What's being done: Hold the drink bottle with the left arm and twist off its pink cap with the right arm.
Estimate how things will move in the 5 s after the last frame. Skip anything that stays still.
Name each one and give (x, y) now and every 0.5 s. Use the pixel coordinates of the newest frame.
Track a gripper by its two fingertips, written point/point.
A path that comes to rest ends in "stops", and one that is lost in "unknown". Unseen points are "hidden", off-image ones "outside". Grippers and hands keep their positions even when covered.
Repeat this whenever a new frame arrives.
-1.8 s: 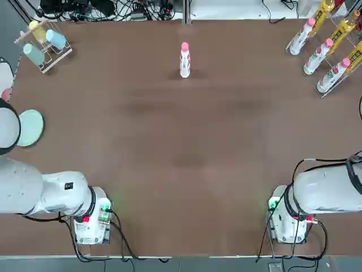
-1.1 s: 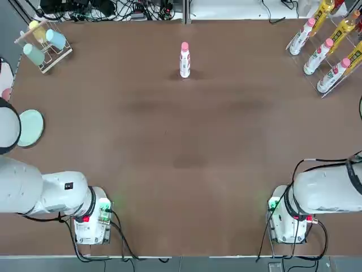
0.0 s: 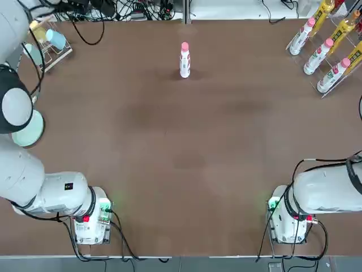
left gripper: (109, 1)/(114, 12) (135, 19)/(140, 35) (149, 31)/(154, 46) (159, 44)/(164, 60) (166, 51)/(171, 66) (173, 58)/(176, 73) (174, 61)/(178, 76) (179, 62)/(183, 76) (179, 63)/(183, 78) (180, 65)/(184, 80) (180, 67)/(184, 82)

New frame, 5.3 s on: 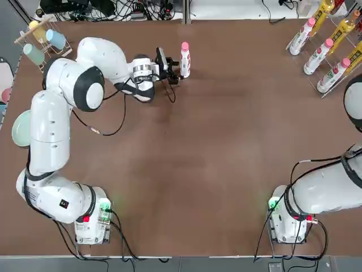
left gripper: (179, 63)/(183, 78) (181, 61)/(185, 76) (182, 61)/(186, 75) (181, 59)/(186, 73) (183, 60)/(187, 74) (183, 61)/(188, 74) (184, 61)/(188, 73) stops
right gripper: outside outside outside outside (247, 16)/(265, 14) (225, 22)/(243, 22) (208, 32)/(225, 32) (193, 42)/(209, 42) (183, 47)/(199, 48) (181, 46)/(196, 48) (181, 44)/(196, 46)

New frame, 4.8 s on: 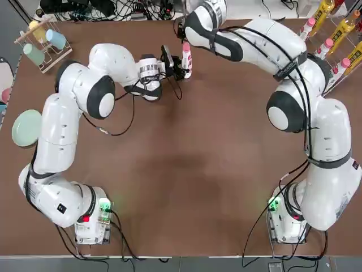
right gripper: (182, 44)/(196, 45) (181, 45)/(195, 47) (182, 46)/(193, 48) (183, 46)/(191, 47) (183, 46)/(191, 47) (184, 47)/(190, 45) (184, 48)/(190, 44) (185, 49)/(189, 44) stops

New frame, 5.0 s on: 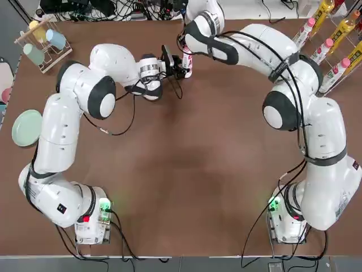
pink bottle cap: (187, 46) (187, 46) (187, 45) (186, 44) (186, 43) (196, 45) (213, 48) (221, 62) (222, 65) (223, 69) (223, 70)
right gripper: (186, 49)/(187, 42) (186, 49)/(187, 42) (186, 48)/(187, 42) (186, 48)/(187, 41) (186, 47)/(187, 40) (195, 48)/(197, 42) (211, 51)/(214, 45) (219, 64)/(222, 58) (220, 68)/(223, 61) (221, 71)/(224, 64) (235, 52)/(244, 45)

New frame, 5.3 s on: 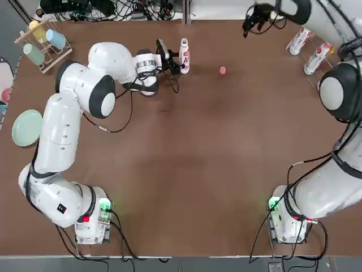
left gripper: (180, 54)/(184, 66) (176, 54)/(182, 66) (174, 60)/(180, 71) (170, 59)/(176, 69) (163, 56)/(170, 65) (149, 49)/(155, 54) (136, 31)/(140, 39) (119, 20)/(125, 26) (102, 31)/(118, 23) outside outside
right gripper: (245, 37)/(259, 31) (289, 15)/(309, 12) outside outside outside outside outside outside outside outside outside

